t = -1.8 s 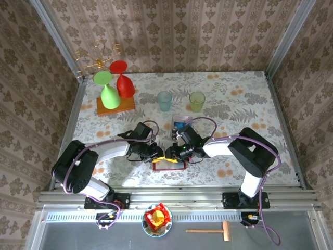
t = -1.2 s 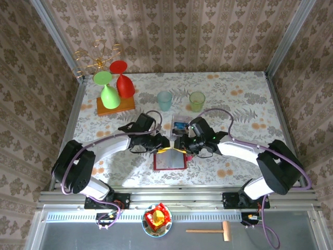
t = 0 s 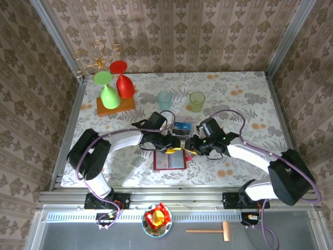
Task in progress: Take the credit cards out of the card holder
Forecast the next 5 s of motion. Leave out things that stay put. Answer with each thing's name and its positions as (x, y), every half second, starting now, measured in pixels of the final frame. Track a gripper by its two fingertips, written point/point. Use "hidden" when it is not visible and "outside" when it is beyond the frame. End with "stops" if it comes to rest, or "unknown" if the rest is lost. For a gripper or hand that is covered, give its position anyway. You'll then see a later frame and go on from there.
robot's left gripper: (175, 151)/(181, 148) (161, 153)/(164, 151) (156, 158)/(160, 156) (155, 159)/(158, 157) (155, 159)/(158, 157) (155, 159)/(158, 157) (154, 159)/(158, 158) (156, 155)/(158, 155) (159, 159)/(159, 159) stops
robot's right gripper: (185, 148)/(188, 149) (168, 150)/(171, 152) (164, 156)/(168, 157) (163, 156)/(166, 158) (163, 158)/(167, 159) (164, 159)/(168, 160) (166, 158)/(169, 158) (165, 156)/(169, 157) (166, 156)/(170, 157) stops

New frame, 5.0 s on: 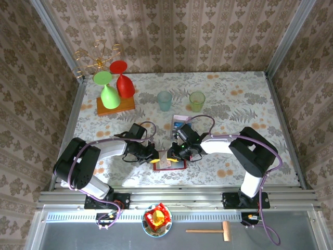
pale pink credit card: (165, 160) (169, 160) (173, 158) (174, 151) (176, 137) (182, 124) (182, 117) stops
robot's left gripper: (159, 160)/(159, 159) (159, 160)/(159, 160) (159, 160)/(159, 160) (159, 156)/(160, 156) (154, 150)/(156, 149) (150, 146)/(151, 145) (148, 144)/(149, 143) (148, 143)/(149, 142) (148, 143)/(149, 142) (145, 142)/(146, 141) (127, 145)/(138, 137)
robot's right gripper: (168, 158)/(170, 159) (172, 158)/(173, 159) (177, 157)/(177, 157) (175, 149)/(176, 149) (181, 134)/(181, 134) (184, 121)/(184, 121) (183, 113)/(183, 113) (183, 113)/(183, 113) (182, 118)/(183, 117) (183, 112)/(184, 109) (188, 117)/(198, 103)

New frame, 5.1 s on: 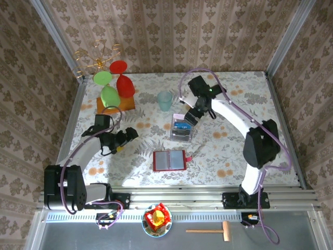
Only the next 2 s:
robot's left gripper: (124, 146)/(137, 137) (102, 137)/(119, 130) (92, 137)/(111, 133) (96, 124)/(114, 121) (98, 119)/(116, 118)
robot's right gripper: (191, 120)/(201, 105) (211, 121)/(229, 114) (219, 116)/(237, 115) (223, 115)/(241, 115) (222, 116)/(240, 115)

